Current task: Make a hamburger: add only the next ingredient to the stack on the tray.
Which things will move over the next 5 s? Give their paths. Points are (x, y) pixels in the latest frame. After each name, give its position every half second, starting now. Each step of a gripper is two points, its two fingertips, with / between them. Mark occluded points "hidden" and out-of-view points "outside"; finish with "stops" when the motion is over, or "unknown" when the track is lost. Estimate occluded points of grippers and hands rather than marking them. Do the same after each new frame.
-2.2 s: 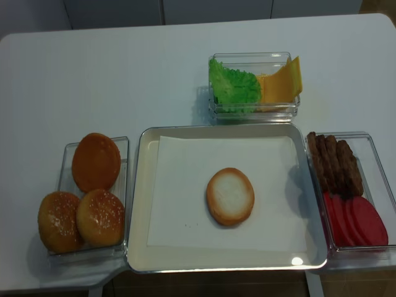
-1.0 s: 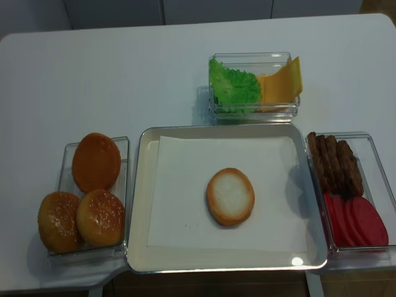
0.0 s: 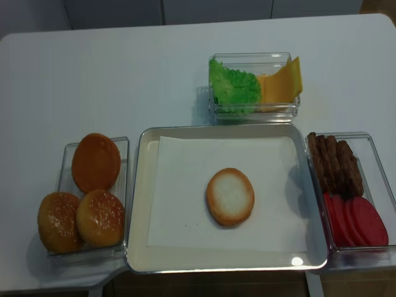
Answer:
green lettuce leaf: (228, 88) (228, 88) (228, 88) (228, 88) (228, 88) (228, 88) (228, 88) (228, 88) (228, 88) (237, 82) (254, 121)
black robot gripper: outside (383, 168)/(392, 179) (320, 77)/(333, 80) (253, 65)/(267, 67) (206, 65)/(220, 65) (203, 78)/(217, 78) (208, 79)/(219, 79) (211, 74)/(219, 74) (215, 68)/(220, 69) (230, 59)/(234, 62) (250, 100)/(255, 104)

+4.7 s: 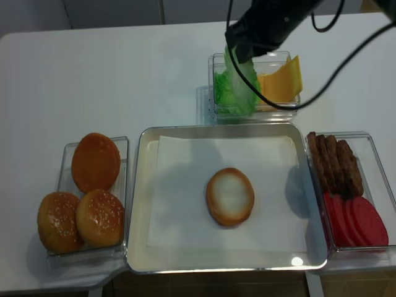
green lettuce leaf: (241, 81) (262, 144) (254, 158) (248, 166) (242, 174) (239, 180) (233, 191) stops
black robot gripper: (236, 58)/(241, 61) (257, 124)/(263, 128) (249, 145)/(254, 148) (241, 156)/(245, 159) (233, 167)/(237, 170) (227, 172)/(231, 176) (223, 177)/(230, 180) (246, 165)/(258, 163) (289, 147)/(304, 140) (353, 163)/(367, 159) (389, 225)/(395, 231)

